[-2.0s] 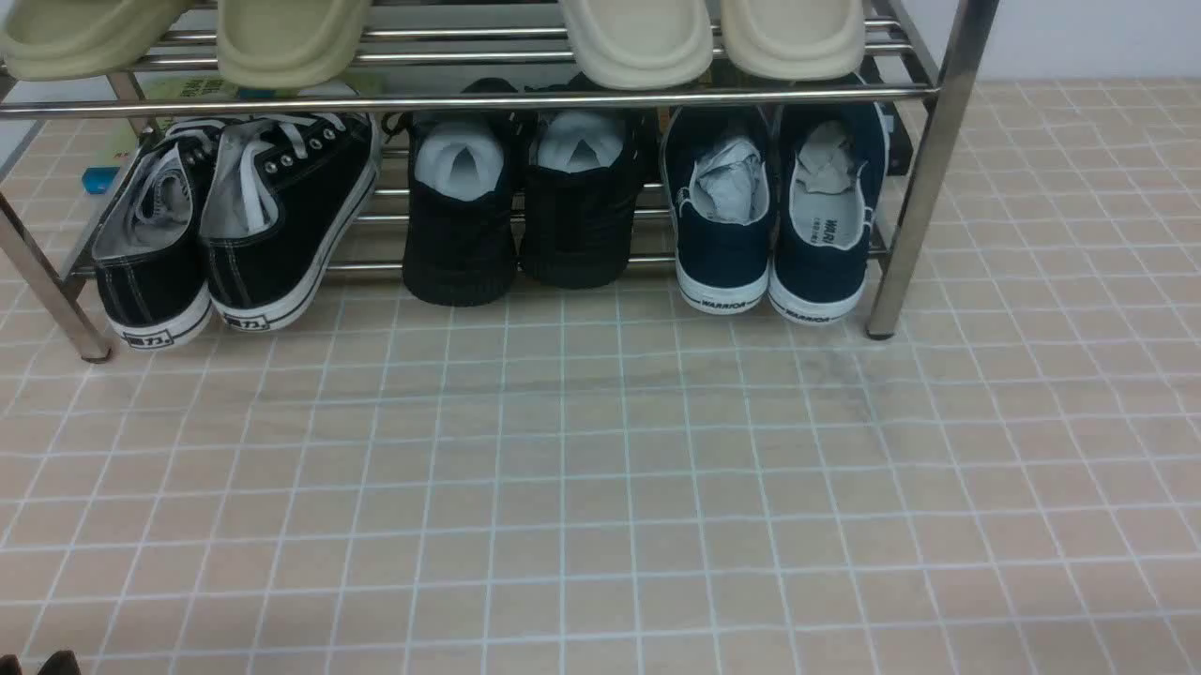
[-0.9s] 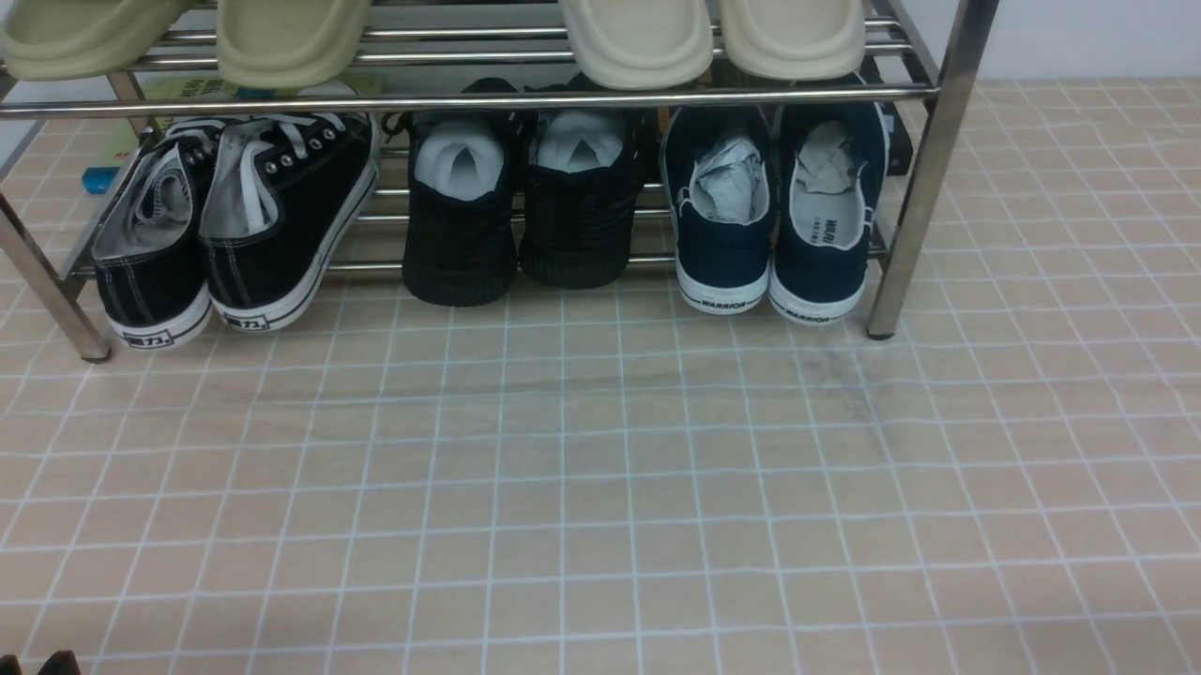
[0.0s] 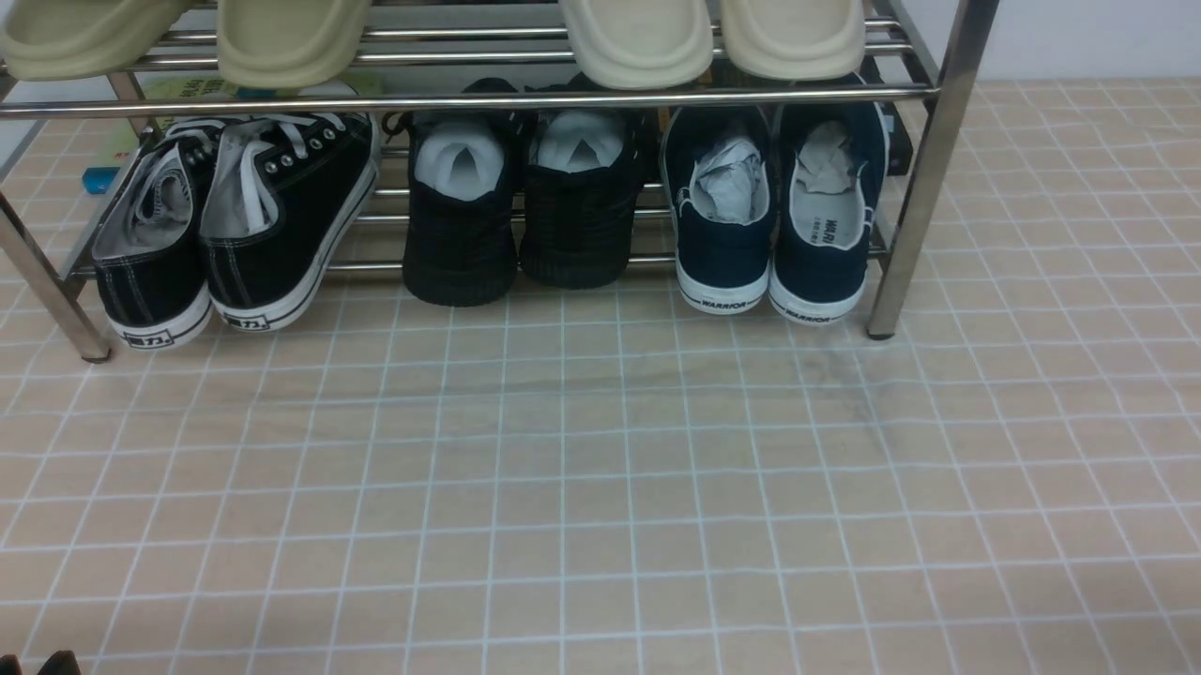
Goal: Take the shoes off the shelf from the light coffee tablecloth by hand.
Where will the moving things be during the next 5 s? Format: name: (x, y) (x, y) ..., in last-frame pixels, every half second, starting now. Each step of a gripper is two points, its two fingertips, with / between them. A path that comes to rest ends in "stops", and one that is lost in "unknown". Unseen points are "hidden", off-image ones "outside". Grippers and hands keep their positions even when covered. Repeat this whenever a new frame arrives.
navy slip-on shoe: (828, 202) (828, 202) (828, 202) (828, 202) (828, 202) (828, 202) (829, 205) (839, 217) (854, 223) (899, 225) (978, 326)
robot's right gripper: outside outside outside (975, 372)/(977, 373) (869, 241)/(871, 241) (789, 242)/(815, 236) (778, 260)/(822, 246) (820, 274)/(826, 271) (865, 229)/(873, 226) (940, 225)/(948, 222) (1002, 316)/(1010, 313)

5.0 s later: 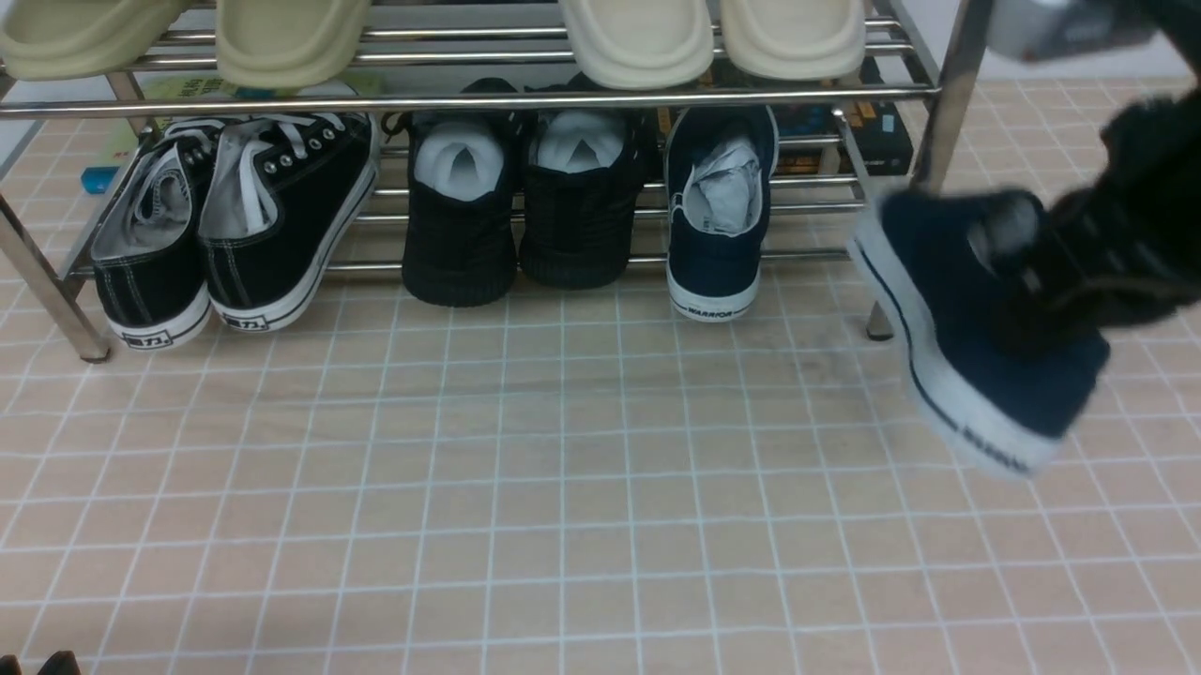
navy slip-on shoe: (978, 326) (963, 555) (918, 478) (897, 429) (891, 435) (876, 456) (859, 495) stops
robot's right gripper: (1002, 316)/(1010, 313) (966, 555)/(974, 551) (888, 406)/(895, 400) (901, 438)/(908, 431) (896, 446)/(902, 439) (868, 486)/(877, 475) (842, 506)/(888, 451) (787, 322)/(787, 321) (708, 274)/(734, 262) (664, 242)/(717, 215) (668, 256)/(715, 231)

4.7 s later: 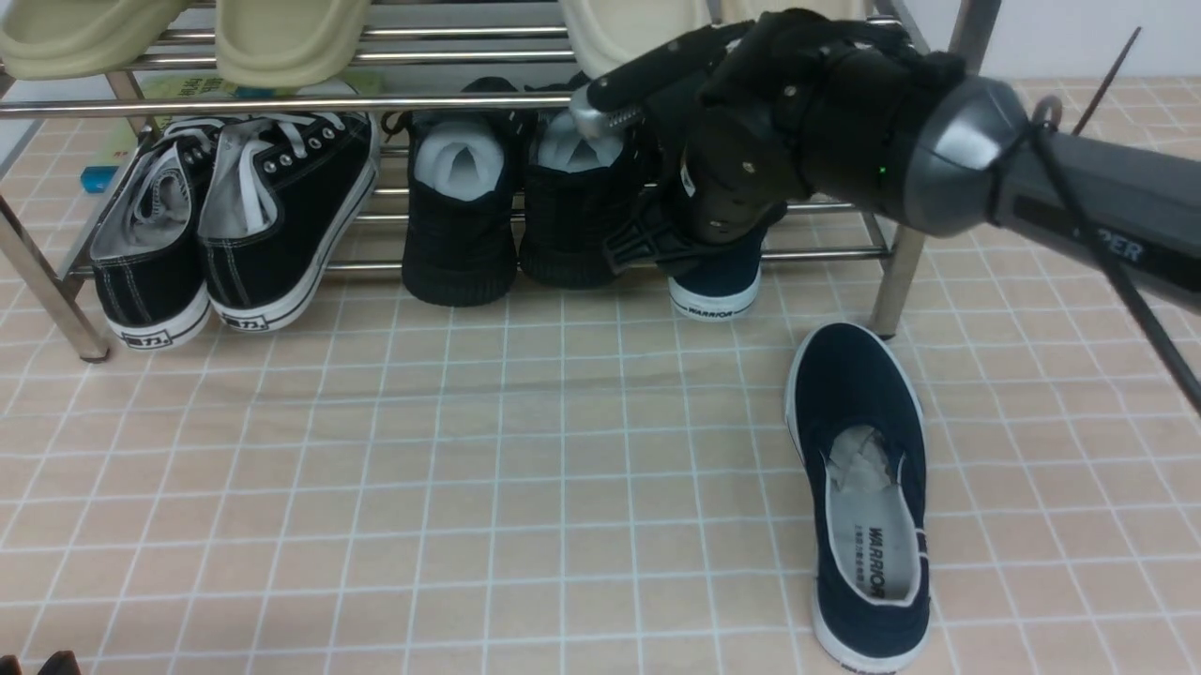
navy slip-on shoe: (721, 206) (743, 243) (765, 280) (692, 376) (724, 406) (740, 418) (732, 428) (723, 454) (723, 467) stops
robot's right gripper: (669, 247)/(720, 220) (686, 254)/(697, 248) (730, 291)/(741, 285) (617, 442)/(627, 432) (683, 484)/(693, 474) (698, 447)/(708, 439) (678, 471)/(687, 464) (679, 505)/(688, 498) (669, 561)/(705, 533) (792, 457)/(796, 452) (1016, 287)/(1017, 287)

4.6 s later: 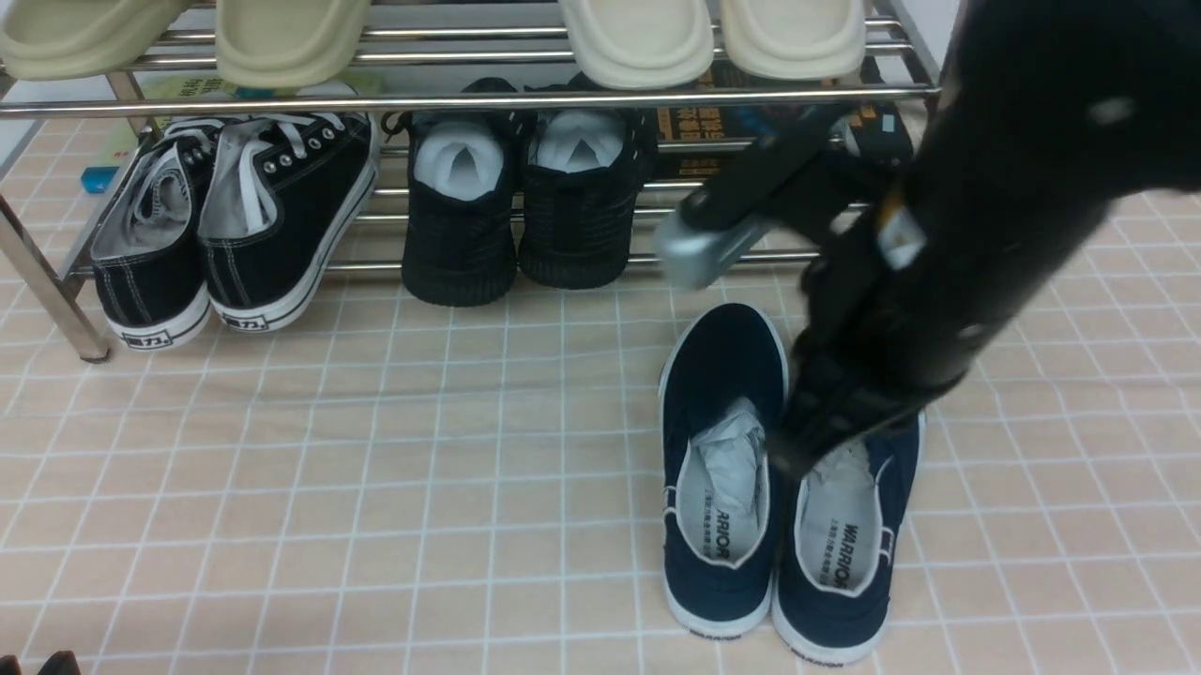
robot's right gripper: (817, 429)/(819, 427) (1093, 259)/(1094, 259) outside outside outside outside outside outside outside outside outside

